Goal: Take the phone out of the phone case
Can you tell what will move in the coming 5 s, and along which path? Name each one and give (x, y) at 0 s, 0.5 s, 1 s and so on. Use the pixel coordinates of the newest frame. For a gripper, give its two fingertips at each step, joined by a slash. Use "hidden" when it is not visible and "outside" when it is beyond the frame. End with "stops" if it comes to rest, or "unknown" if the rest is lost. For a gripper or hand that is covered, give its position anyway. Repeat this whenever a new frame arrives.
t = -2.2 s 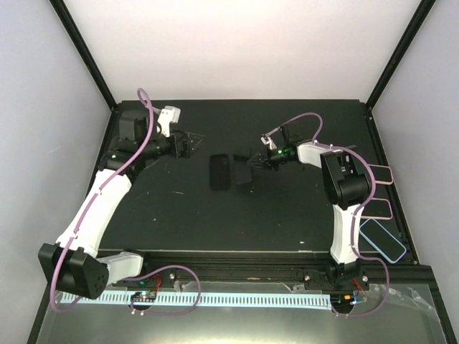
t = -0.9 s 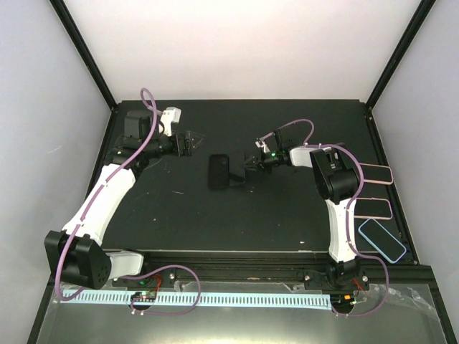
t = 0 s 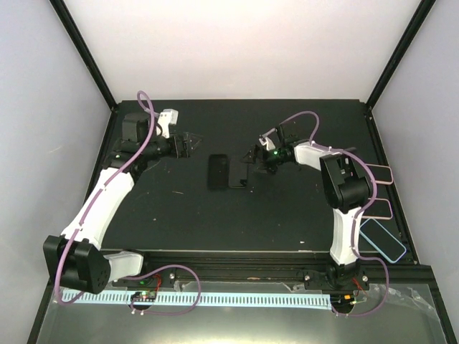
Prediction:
left gripper: (204, 137)/(201, 140) (197, 142)/(194, 145) (192, 145)/(190, 149) (196, 147)/(193, 151) (200, 149)/(197, 154) stops
right gripper: (241, 160)/(254, 170) (253, 150)/(261, 156) (308, 147)/(314, 153) (329, 149)/(332, 156) (349, 151)/(351, 159) (368, 154)/(369, 164) (380, 160)/(381, 173) (383, 165)/(383, 179) (379, 167)/(380, 180) (379, 169)/(380, 179) (382, 170)/(382, 180)

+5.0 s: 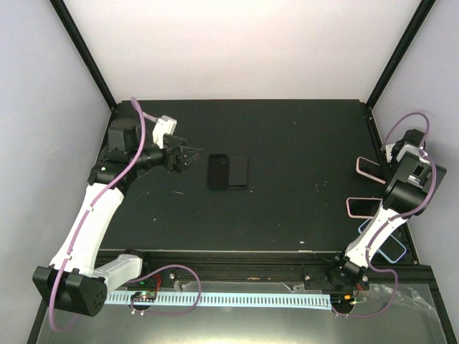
pink phone case: (376, 171) (374, 171) (374, 172) (373, 172) (362, 176) (342, 180) (334, 188) stops
silver-edged phone with dark screen: (376, 171) (374, 171) (374, 172) (373, 172) (362, 176) (342, 180) (334, 188) stops
right gripper: (382, 171)/(382, 180) (383, 171)/(383, 180) (387, 171)/(386, 181) (386, 171)/(385, 180) (377, 168)/(380, 177) (355, 166)/(361, 174) (309, 163)/(319, 169) (316, 170)/(328, 174) (320, 178)/(342, 182) (322, 181)/(344, 185) (320, 183)/(342, 186)

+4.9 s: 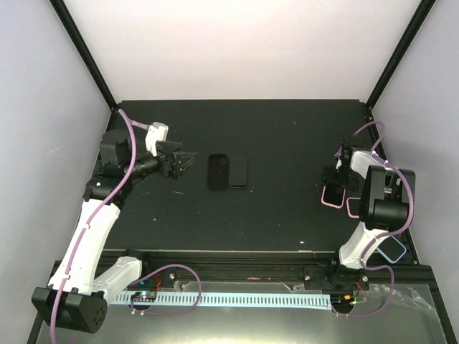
pink phone case: (334, 188) (321, 186) (298, 174) (275, 165) (263, 162) (253, 159) (252, 161) (245, 171) (240, 182) (242, 196) (246, 204)
silver-edged phone with dark screen: (334, 188) (321, 186) (298, 174) (275, 165) (263, 162) (253, 159) (252, 161) (245, 171) (240, 182) (242, 196) (246, 205)
left gripper: (198, 153)/(195, 158) (197, 153)/(194, 158) (200, 158)/(197, 163) (209, 154)/(206, 159) (226, 150)/(224, 155) (239, 147)/(237, 152) (239, 149)/(237, 153) (233, 158)/(231, 162) (229, 169)/(227, 173) (234, 183)/(231, 186) (240, 189)/(238, 193)
right gripper: (323, 183)/(346, 186) (310, 183)/(333, 183) (287, 178)/(308, 172) (265, 172)/(285, 162) (253, 169)/(272, 158) (244, 167)/(263, 155) (245, 167)/(263, 158) (251, 172)/(268, 174) (257, 181)/(271, 189) (256, 193)/(266, 198) (253, 194)/(258, 197)

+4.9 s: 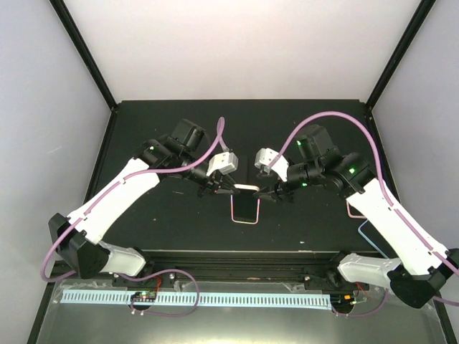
pink phone case: (245, 204) (247, 204) (248, 204) (249, 180) (249, 167) (250, 168) (250, 169) (250, 165) (250, 163) (250, 171) (249, 184)
silver-edged phone with dark screen: (245, 205) (247, 205) (248, 204) (249, 180) (249, 167) (250, 168) (250, 169) (250, 165) (250, 163) (250, 171) (249, 184)
left gripper: (240, 189)/(237, 193) (241, 189)/(238, 193) (242, 189)/(240, 193) (225, 165)/(226, 180) (222, 168)/(222, 183) (224, 172)/(223, 187) (229, 176)/(227, 188) (230, 177)/(232, 182) (232, 178)/(236, 182) (229, 179)/(232, 183) (224, 179)/(222, 185)
right gripper: (253, 194)/(258, 197) (251, 194)/(256, 197) (249, 194)/(254, 197) (254, 170)/(258, 172) (259, 154)/(262, 158) (261, 154)/(263, 158) (261, 155)/(263, 159) (262, 152)/(264, 156) (262, 152)/(264, 155) (261, 158)/(263, 161) (260, 167)/(262, 171)

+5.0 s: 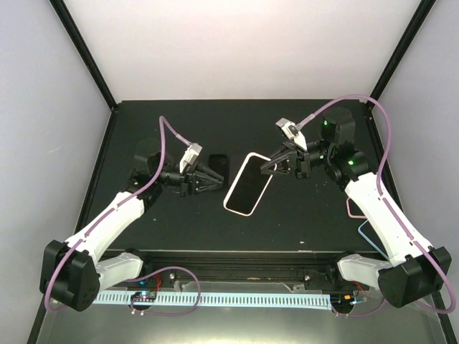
pink phone case: (250, 184) (248, 178) (247, 174) (247, 172) (248, 170) (247, 169) (243, 173) (239, 179) (236, 181) (236, 174) (229, 156)
silver-edged phone with dark screen: (250, 184) (248, 178) (247, 174) (247, 172) (248, 170) (247, 169) (243, 173) (239, 179) (236, 181) (236, 174) (229, 156)
left gripper: (224, 178)/(222, 185) (223, 182)/(222, 192) (224, 185)/(222, 196) (225, 181)/(222, 191) (225, 177)/(222, 186) (225, 174)/(223, 183) (225, 175)/(222, 183) (225, 176)/(220, 185) (226, 176)/(220, 185) (225, 172)/(219, 180) (217, 158)/(214, 166)
right gripper: (260, 168)/(263, 171) (259, 163)/(261, 166) (258, 159)/(260, 162) (258, 158)/(260, 162) (258, 156)/(260, 160) (257, 156)/(259, 159) (253, 159)/(255, 163) (247, 165)/(250, 169) (244, 166)/(246, 169) (242, 157)/(244, 160) (254, 121)/(248, 133)

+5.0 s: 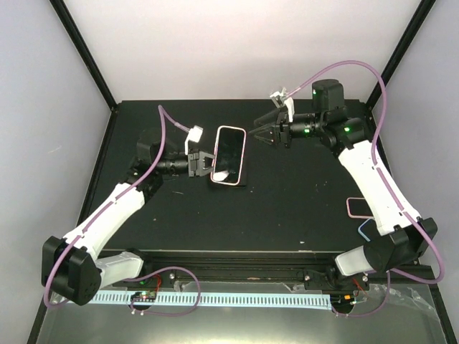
pink phone case: (229, 156) (219, 153) (213, 154) (212, 157) (210, 159) (210, 158) (210, 159) (208, 160) (203, 162) (198, 164) (195, 169)
silver-edged phone with dark screen: (229, 156) (219, 152) (214, 153) (213, 156) (212, 158) (212, 157) (212, 157) (216, 146) (230, 137) (246, 131) (254, 128)
left gripper: (217, 158)/(214, 166) (209, 157)/(207, 164) (205, 158)/(202, 164) (203, 161)/(201, 166) (202, 163)/(199, 168) (202, 162)/(199, 168) (202, 162)/(199, 168) (206, 163)/(204, 167) (204, 165)/(202, 169) (198, 168)/(196, 172) (195, 173)/(193, 176)
right gripper: (254, 121)/(248, 133) (238, 140)/(242, 149) (222, 159)/(228, 166) (207, 174)/(210, 183) (205, 170)/(208, 177) (204, 169)/(208, 176) (204, 168)/(208, 174) (209, 154)/(213, 161) (223, 144)/(227, 150) (240, 137)/(245, 142) (248, 133)/(252, 138)

